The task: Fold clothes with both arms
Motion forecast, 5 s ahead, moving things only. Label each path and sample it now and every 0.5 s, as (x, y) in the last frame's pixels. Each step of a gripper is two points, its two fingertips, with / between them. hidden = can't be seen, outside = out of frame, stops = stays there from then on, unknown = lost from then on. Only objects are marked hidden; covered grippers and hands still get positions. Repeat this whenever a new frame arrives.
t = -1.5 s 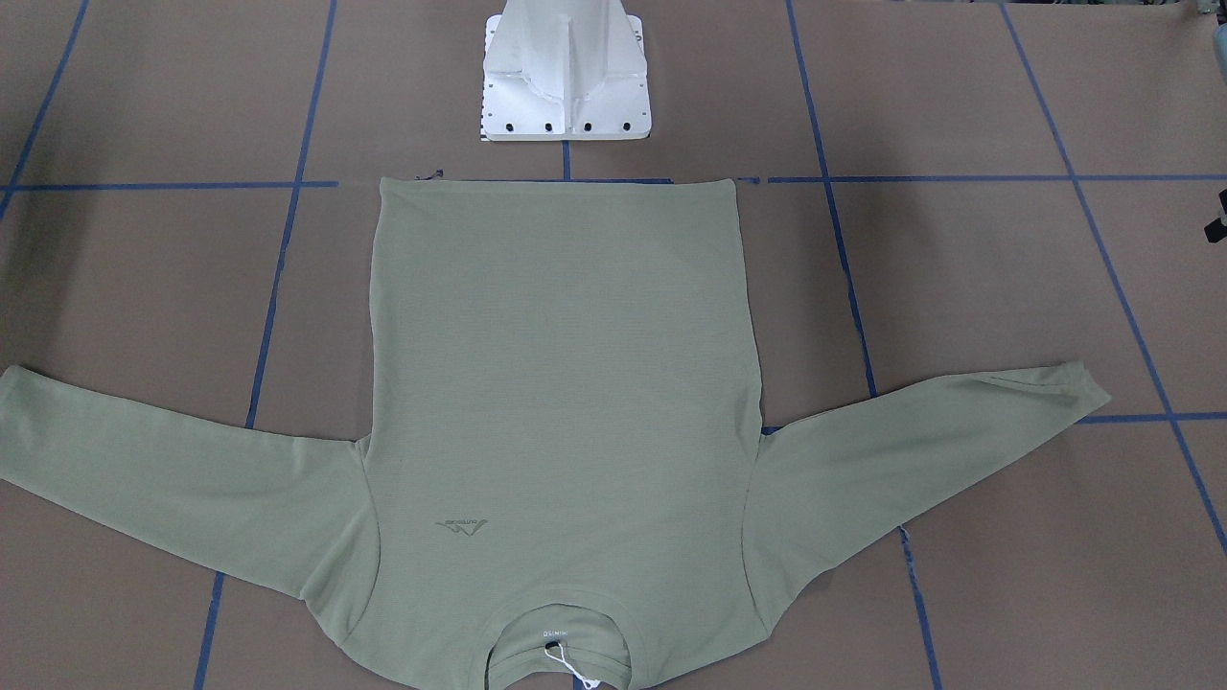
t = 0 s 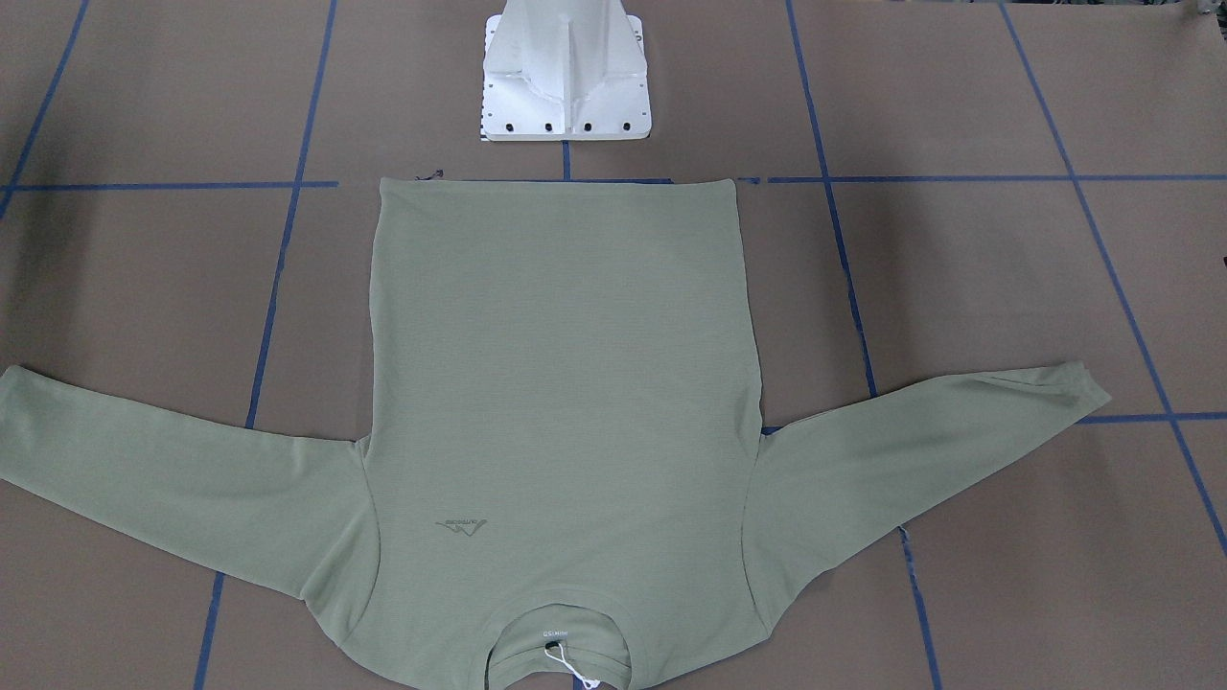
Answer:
green long-sleeved shirt: (550, 443) (550, 443) (550, 443) (550, 443) (550, 443) (550, 443) (550, 443) (551, 443) (563, 443) (574, 443) (586, 443)
robot's left gripper: outside outside/(1220, 265) outside/(1203, 259) outside/(1195, 257) stops
robot's right gripper: outside outside outside outside outside outside outside outside outside outside (245, 442)/(243, 441)

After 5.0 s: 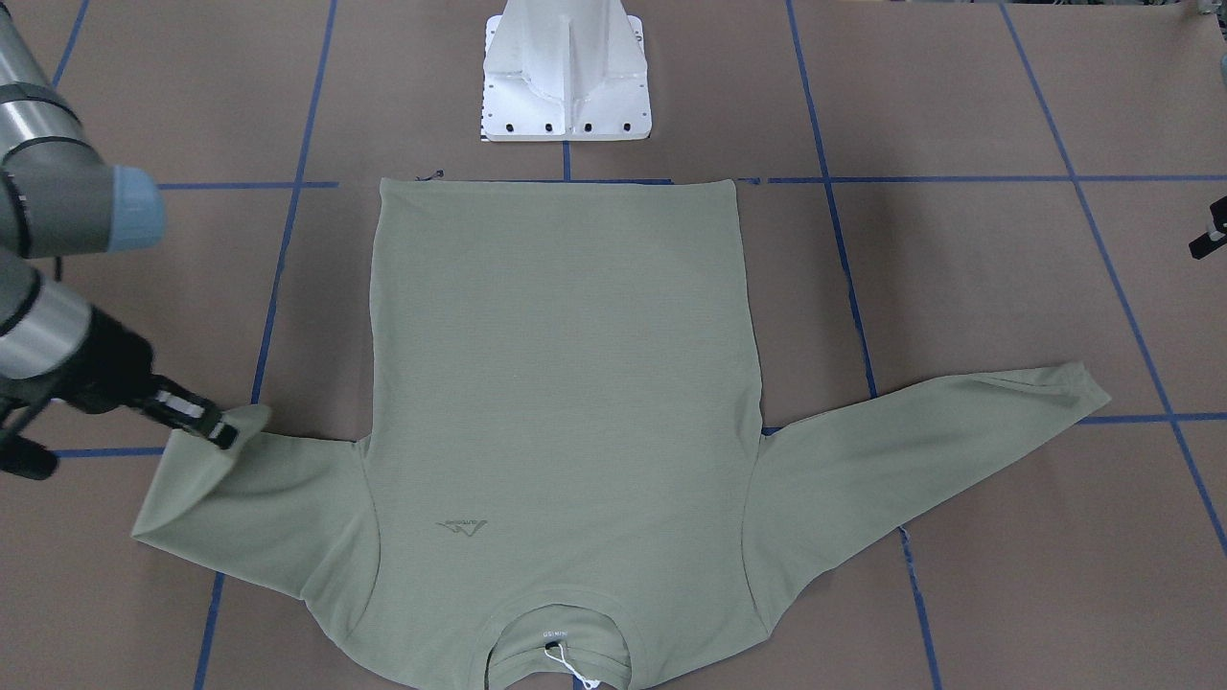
green long-sleeved shirt: (585, 443) (597, 442) (608, 441) stops
robot's left gripper: outside/(1193, 253) outside/(1193, 254) outside/(1193, 254) outside/(1192, 254) outside/(1192, 253) outside/(1191, 251) outside/(1190, 250) (1217, 279)/(1155, 261) (1200, 343)/(1135, 327) (1141, 381)/(1084, 376) (1119, 390)/(1075, 386)
robot's right gripper: (218, 441)/(217, 441) (540, 465)/(538, 464) (662, 469)/(660, 468) (708, 458)/(706, 458) (725, 457)/(722, 457) (728, 465)/(726, 465) (736, 470)/(731, 469) (795, 461)/(730, 451) (723, 429)/(648, 418) (598, 389)/(530, 380) (574, 382)/(508, 373)

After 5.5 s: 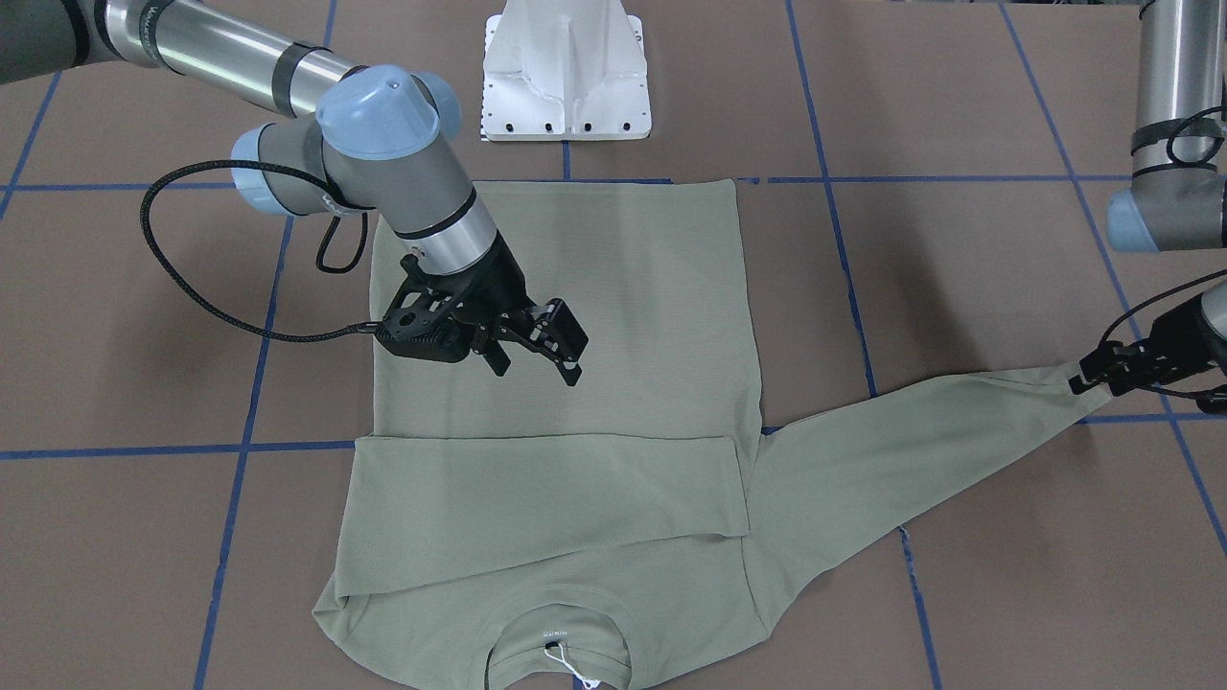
green long-sleeved shirt: (617, 441) (617, 441) (617, 441) (617, 441) (601, 441) (579, 441) (572, 440) (565, 439) stops
robot's left gripper: (1110, 391)/(1072, 389) (1093, 392)/(1068, 390) (1082, 390)/(1064, 389) (1061, 383)/(1060, 383) (976, 392)/(976, 391) (692, 396)/(691, 396) (439, 420)/(438, 420) (391, 396)/(390, 396) (397, 382)/(358, 382) (470, 374)/(412, 365) (621, 401)/(569, 390)
robot's right gripper: (575, 382)/(508, 373) (574, 382)/(508, 373) (574, 381)/(509, 372) (575, 376)/(510, 369) (477, 353)/(415, 348) (369, 344)/(310, 337) (331, 335)/(273, 326) (299, 331)/(242, 319) (285, 330)/(229, 317) (300, 315)/(245, 301) (395, 267)/(342, 253)

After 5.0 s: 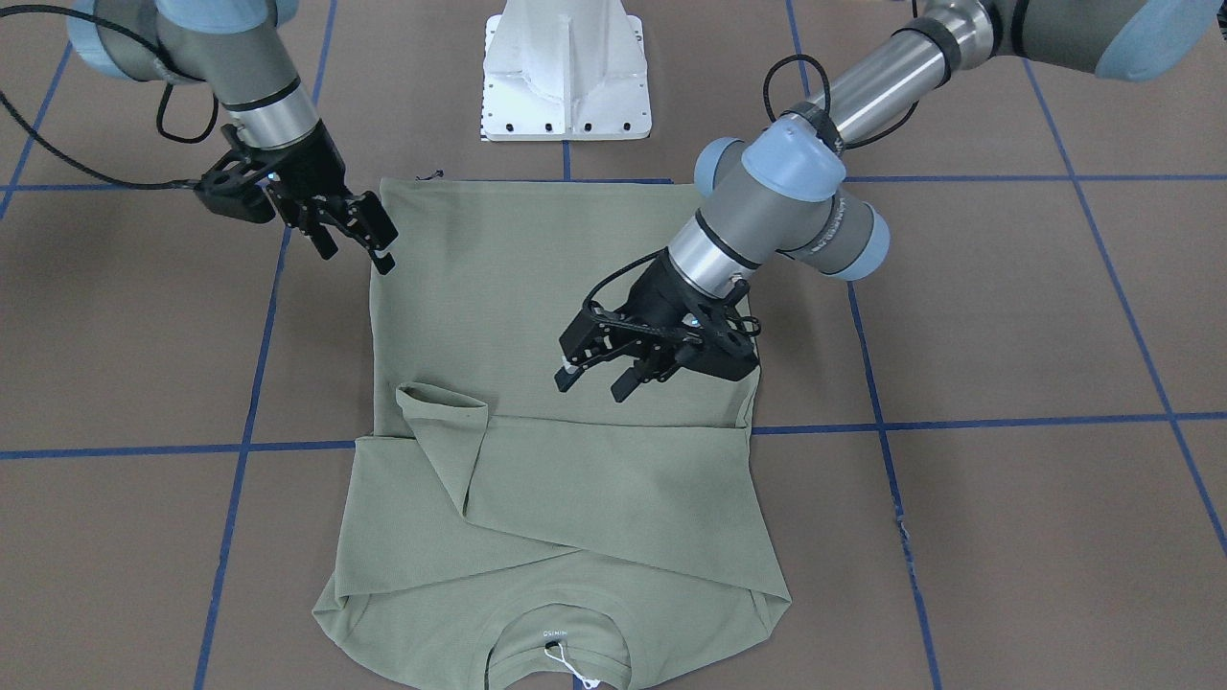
robot's left gripper: (613, 400)/(561, 389) (683, 412)/(635, 402) (690, 413)/(642, 404) (690, 413)/(642, 404) (689, 413)/(641, 403) (692, 409)/(644, 400) (751, 362)/(708, 357) (754, 247)/(705, 250) (731, 199)/(691, 209) (738, 193)/(703, 203) (737, 193)/(713, 201)
robot's right gripper: (390, 271)/(337, 257) (429, 230)/(379, 214) (423, 211)/(377, 193) (416, 203)/(374, 185) (409, 202)/(381, 189) (394, 194)/(394, 193) (396, 183)/(395, 182) stops

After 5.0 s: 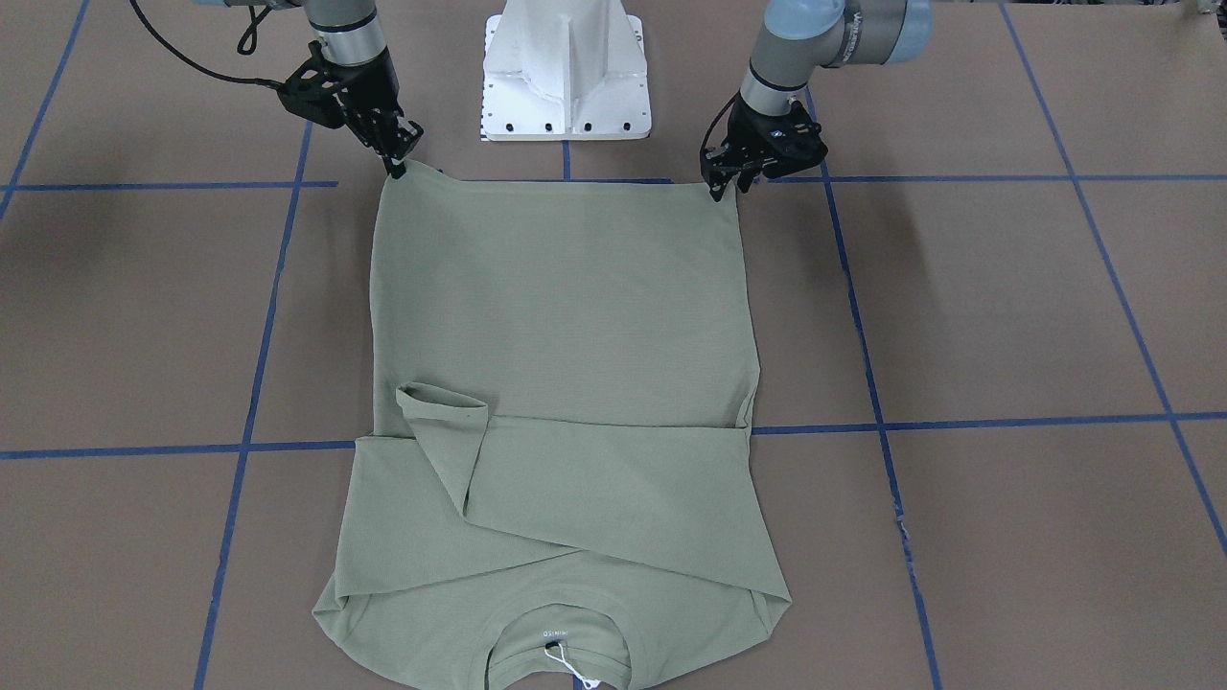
green long-sleeved shirt: (558, 435) (558, 433) (555, 400) (555, 400) (556, 409) (558, 430) (560, 453) stops
robot's left gripper: (739, 193)/(712, 201) (716, 186)/(714, 187) (701, 129)/(700, 129) (693, 74)/(692, 74) (711, 158)/(710, 158) (752, 290)/(751, 290) (786, 341)/(784, 341) (789, 418)/(787, 419) (797, 444)/(796, 444) (798, 457)/(796, 458) (813, 471)/(807, 473)
robot's right gripper: (399, 179)/(398, 178) (399, 179)/(398, 178) (389, 149)/(388, 149) (374, 115)/(373, 114) (352, 199)/(351, 199) (339, 340)/(338, 340) (333, 413)/(332, 413) (341, 484)/(339, 483) (337, 512)/(335, 511) (356, 532)/(341, 525) (352, 563)/(329, 552)

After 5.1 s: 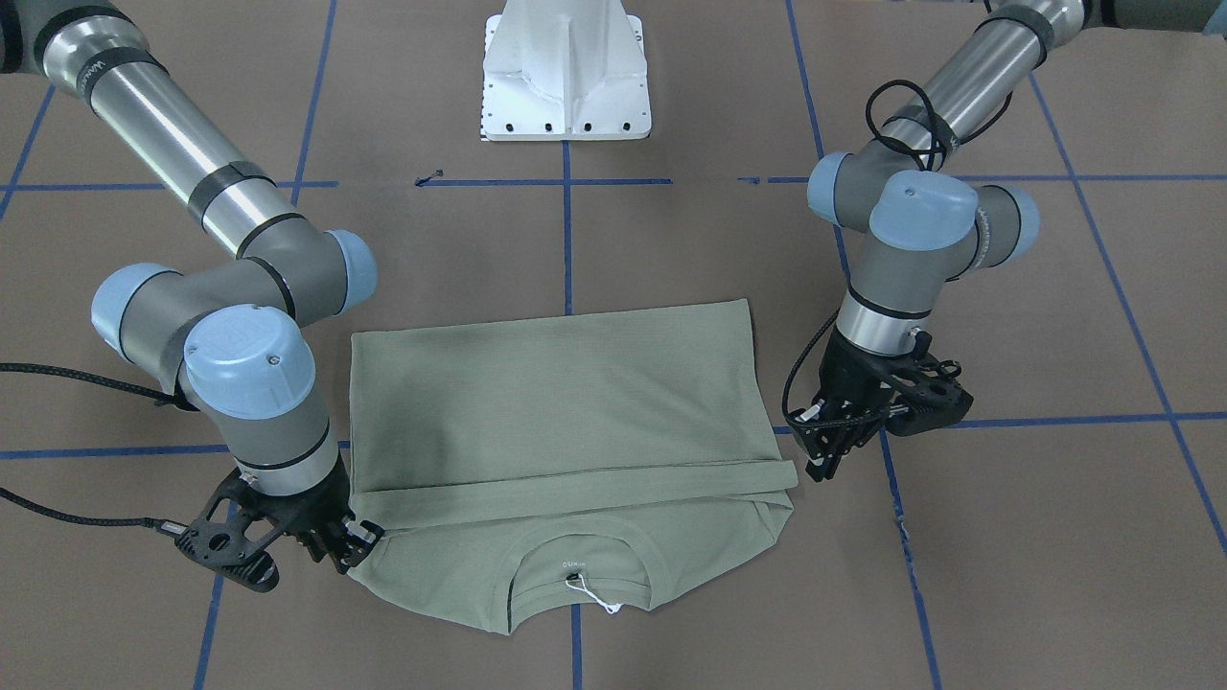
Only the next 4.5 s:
green long-sleeved shirt: (562, 462) (562, 462) (562, 462) (562, 462) (562, 462) (562, 462) (562, 462) (551, 451) (519, 406) (481, 319)
robot's left gripper: (820, 475)/(812, 478) (827, 479)/(813, 482) (828, 475)/(809, 479) (829, 475)/(809, 479) (828, 475)/(809, 479) (829, 474)/(810, 479) (829, 475)/(810, 479) (829, 473)/(810, 478) (815, 427)/(796, 430) (784, 375)/(761, 378)
robot's right gripper: (347, 567)/(324, 556) (348, 460)/(319, 449) (383, 394)/(348, 374) (392, 379)/(356, 360) (380, 351)/(344, 334) (383, 344)/(350, 329) (367, 341)/(363, 339) (361, 332)/(360, 331) (348, 235)/(347, 234) (392, 124)/(391, 123)

